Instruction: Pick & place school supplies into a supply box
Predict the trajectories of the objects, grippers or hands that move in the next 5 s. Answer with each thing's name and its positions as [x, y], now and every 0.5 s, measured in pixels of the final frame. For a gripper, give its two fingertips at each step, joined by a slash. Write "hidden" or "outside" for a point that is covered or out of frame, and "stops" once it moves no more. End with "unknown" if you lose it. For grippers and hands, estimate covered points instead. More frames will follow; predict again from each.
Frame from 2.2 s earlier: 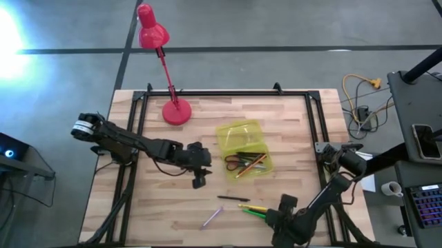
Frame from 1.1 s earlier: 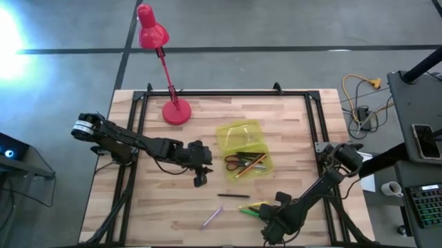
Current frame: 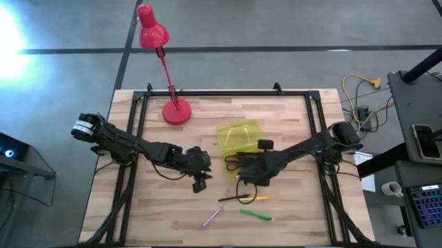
robot's left gripper: [211, 172]/[212, 177] [209, 175]/[211, 180] [210, 179]/[211, 184] [206, 183]/[208, 188] [204, 186]/[208, 190] [212, 196]/[216, 202] [214, 210]/[218, 216] [210, 209]/[213, 212] [211, 212]/[211, 212] [225, 199]/[225, 200] [246, 159]/[246, 160]
robot's right gripper: [261, 160]/[261, 159] [256, 167]/[257, 161] [266, 201]/[270, 194] [273, 206]/[277, 199] [276, 201]/[278, 194] [277, 201]/[279, 194] [281, 205]/[282, 198] [280, 205]/[283, 198] [274, 196]/[277, 189] [284, 172]/[285, 166] [287, 169]/[288, 164]

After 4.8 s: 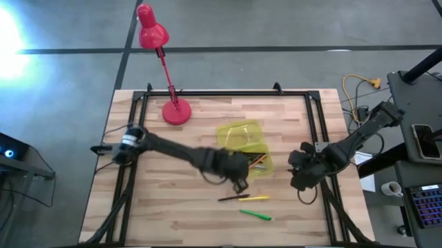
robot's left gripper: [241, 173]/[241, 173] [246, 156]/[246, 157] [245, 156]/[247, 160] [235, 181]/[236, 187] [227, 199]/[229, 205] [228, 213]/[231, 217] [227, 213]/[230, 218] [229, 210]/[232, 215] [229, 213]/[233, 218] [231, 209]/[234, 214] [235, 206]/[238, 210]
robot's right gripper: [288, 170]/[289, 165] [286, 168]/[288, 163] [286, 168]/[288, 164] [286, 169]/[288, 165] [287, 169]/[289, 165] [289, 173]/[291, 168] [289, 173]/[291, 169] [285, 164]/[287, 160] [285, 166]/[287, 162] [281, 161]/[283, 157] [282, 164]/[284, 160]

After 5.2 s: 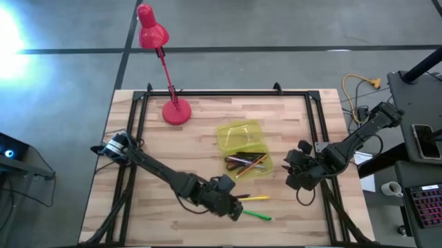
robot's left gripper: [238, 199]/[242, 202] [237, 190]/[237, 196] [235, 192]/[235, 198] [234, 189]/[236, 195] [231, 187]/[233, 192] [236, 191]/[238, 197] [237, 195]/[237, 198] [228, 197]/[229, 201] [211, 202]/[211, 205] [202, 196]/[202, 199] [203, 196]/[202, 199]
robot's right gripper: [282, 165]/[284, 161] [282, 167]/[284, 163] [285, 172]/[287, 168] [284, 170]/[286, 166] [284, 169]/[285, 165] [286, 166]/[287, 162] [287, 164]/[288, 160] [291, 194]/[291, 189] [276, 217]/[277, 212] [265, 223]/[266, 213] [260, 216]/[262, 209]

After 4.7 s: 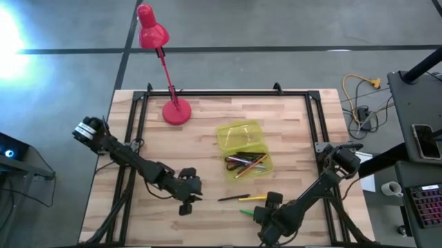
black pen: [233, 198] [233, 198] [233, 195] [233, 192] [233, 192] [233, 192] [233, 192] [234, 189] [240, 176] [246, 162] [250, 155]
green pen: [256, 215] [255, 214] [260, 192] [259, 170] [252, 169] stops
robot's left gripper: [202, 196]/[202, 199] [203, 196]/[202, 199] [203, 195]/[203, 198] [207, 193]/[207, 196] [212, 191]/[212, 194] [226, 191]/[226, 195] [235, 190]/[235, 193] [232, 189]/[233, 192] [232, 191]/[232, 192] [253, 176]/[253, 176] [246, 167]/[247, 169]
robot's right gripper: [264, 221]/[266, 210] [261, 213]/[261, 210] [270, 195]/[270, 194] [259, 166]/[259, 165] [257, 172]/[257, 165] [276, 183]/[278, 174] [287, 187]/[290, 178] stops

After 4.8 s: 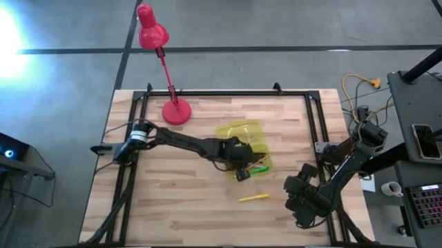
yellow plastic supply box: [244, 149] [244, 149] [244, 149] [244, 149] [244, 149] [244, 149] [244, 149] [244, 149] [243, 149] [237, 155] [233, 159]
robot's left gripper: [247, 161]/[248, 162] [246, 169]/[247, 173] [233, 176]/[235, 180] [219, 176]/[221, 180] [211, 171]/[213, 175] [211, 165]/[213, 168] [210, 147]/[213, 148] [205, 140]/[208, 140] [204, 147]/[207, 148] [196, 153]/[199, 155] [199, 146]/[202, 147]
robot's right gripper: [290, 186]/[294, 178] [279, 196]/[280, 188] [260, 197]/[260, 188] [257, 202]/[256, 194] [259, 194]/[259, 194] [256, 166]/[257, 164] [253, 167]/[254, 159] [243, 168]/[246, 164] [230, 172]/[232, 168] [218, 192]/[219, 189] [240, 166]/[242, 164]

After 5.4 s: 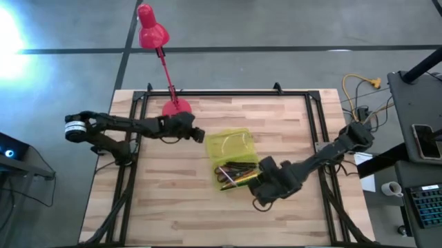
yellow plastic supply box: [233, 159] [233, 159] [235, 162] [236, 163] [236, 163] [237, 164] [242, 166] [247, 164] [245, 167] stops
purple pen: [228, 176] [228, 176] [229, 179] [230, 180] [230, 180] [231, 181] [240, 185] [252, 186] [254, 190] stops
black pen: [239, 167] [239, 167] [241, 169] [242, 170] [242, 170] [243, 171] [249, 172] [254, 172] [252, 177] stops
yellow pen: [243, 180] [243, 180] [245, 183] [245, 183] [245, 183] [246, 184] [248, 188] [250, 189] [252, 192] stops
green pen: [235, 186] [243, 182] [238, 188] [244, 186] [242, 187] [242, 189] [245, 194] hidden hidden hidden hidden
dark-handled scissors: [233, 174] [233, 174] [235, 178] [235, 178] [235, 178] [237, 179] [243, 182] [248, 181] [248, 186] stops
orange pencil: [238, 178] [238, 178] [240, 182] [240, 183] [240, 183] [241, 184] [246, 186] [250, 185] [251, 188] stops
robot's left gripper: [202, 133]/[204, 134] [208, 131]/[211, 132] [218, 132]/[220, 134] [217, 133]/[219, 135] [215, 135]/[218, 137] [216, 136]/[218, 138] [224, 139]/[227, 140] [231, 135]/[233, 137] [223, 140]/[225, 141] [224, 139]/[226, 141] [218, 139]/[221, 142]
robot's right gripper: [261, 175]/[263, 173] [253, 184]/[255, 183] [256, 184]/[258, 183] [257, 189]/[259, 188] [254, 202]/[256, 201] [254, 197]/[255, 196] [255, 192]/[257, 191] [255, 192]/[257, 191] [257, 195]/[259, 195] [260, 200]/[262, 199] [260, 200]/[262, 199]

